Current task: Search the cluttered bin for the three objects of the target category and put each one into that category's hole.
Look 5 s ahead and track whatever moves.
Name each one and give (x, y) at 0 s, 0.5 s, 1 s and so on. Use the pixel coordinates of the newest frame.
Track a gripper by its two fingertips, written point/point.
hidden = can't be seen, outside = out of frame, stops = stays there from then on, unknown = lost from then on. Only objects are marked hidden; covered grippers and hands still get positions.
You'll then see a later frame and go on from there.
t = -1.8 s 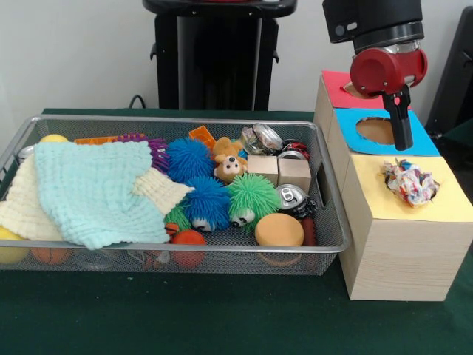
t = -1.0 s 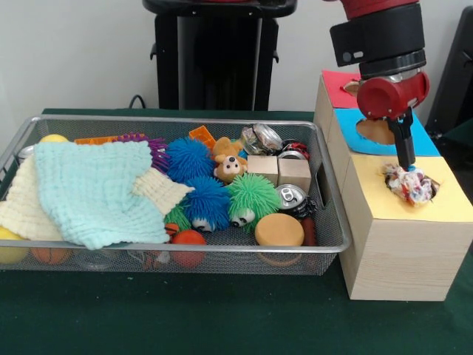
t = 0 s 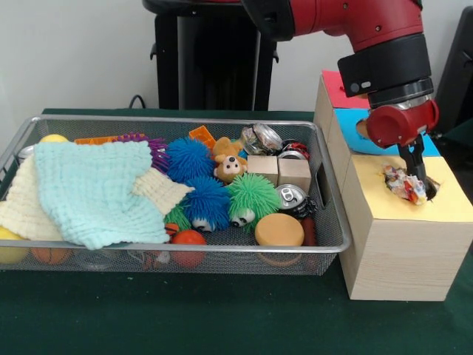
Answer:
gripper: (422, 190)/(422, 190) (417, 186)/(417, 186) (408, 176)/(408, 176) (405, 166)/(405, 166) (406, 159)/(406, 159) (400, 133)/(400, 133) (412, 112)/(412, 112) (419, 115)/(419, 115) (418, 134)/(418, 134) (424, 148)/(424, 148) (417, 160)/(417, 160)

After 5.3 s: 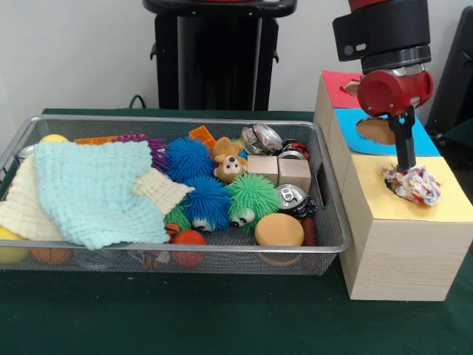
gripper: (408, 166)/(408, 166) (396, 183)/(396, 183) (398, 198)/(398, 198) (400, 196)/(400, 196) (400, 166)/(400, 166) (373, 147)/(373, 147) (295, 134)/(295, 134) (226, 128)/(226, 128) (168, 143)/(168, 143) (128, 149)/(128, 149) (69, 149)/(69, 149)

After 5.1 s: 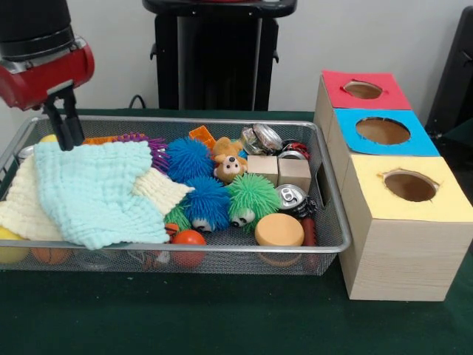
light blue cloth: (98, 193) (98, 193) (98, 193) (98, 193) (98, 193) (98, 194) (99, 192) (99, 192) (99, 192) (101, 192) (103, 176)
gripper: (65, 150)/(65, 150) (54, 160)/(54, 160) (88, 162)/(64, 178) (89, 167)/(65, 183) (83, 180)/(61, 196) (80, 189)/(61, 206) (76, 193)/(59, 209) (76, 193)/(58, 209) (67, 200)/(67, 200) (72, 196)/(72, 196) (91, 150)/(91, 150)

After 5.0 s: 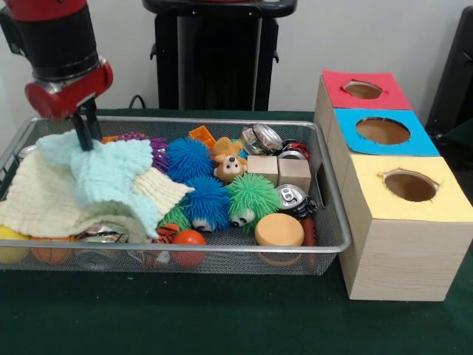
light blue cloth: (103, 175) (127, 152) (155, 136) (176, 135) (199, 139) (215, 160) (220, 204) stops
gripper: (92, 147)/(92, 147) (127, 115)/(127, 115) (162, 98)/(162, 98) (187, 92)/(187, 92) (214, 96)/(214, 96) (224, 100)/(224, 100) (234, 91)/(219, 108) (231, 102)/(216, 119) (207, 126)/(194, 141) (173, 136)/(159, 149) (127, 156)/(111, 169)

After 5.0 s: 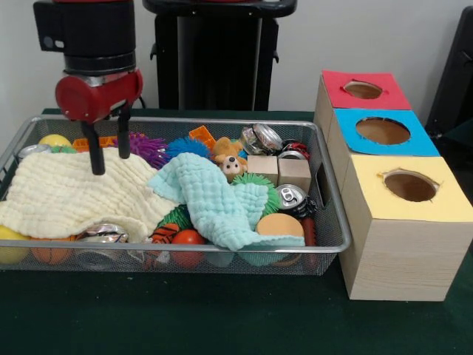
pale yellow cloth: (89, 194) (89, 194) (89, 194) (89, 195) (89, 195) (88, 195) (88, 193) (87, 187) (87, 161) (110, 127) (151, 109)
gripper: (118, 163)/(100, 175) (90, 191)/(70, 204) (94, 203)/(75, 218) (107, 209)/(92, 225) (108, 207)/(94, 224) (95, 212)/(89, 219) (94, 214)/(94, 214) (86, 193)/(86, 193) (80, 132)/(80, 132) (119, 85)/(119, 85) (164, 65)/(164, 65)

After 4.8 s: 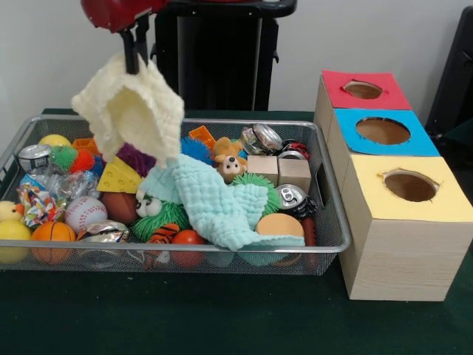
pale yellow cloth: (132, 109) (170, 109) (179, 118) (183, 141) (183, 169) stops
gripper: (140, 69)/(140, 69) (176, 72)/(176, 72) (181, 84)/(181, 84) (203, 77)/(185, 92) (217, 77)/(201, 92) (196, 109)/(179, 123) (155, 130)/(136, 143) (114, 159)/(92, 173) (81, 175)/(57, 189) (56, 182)/(30, 194) (53, 198)/(27, 210)

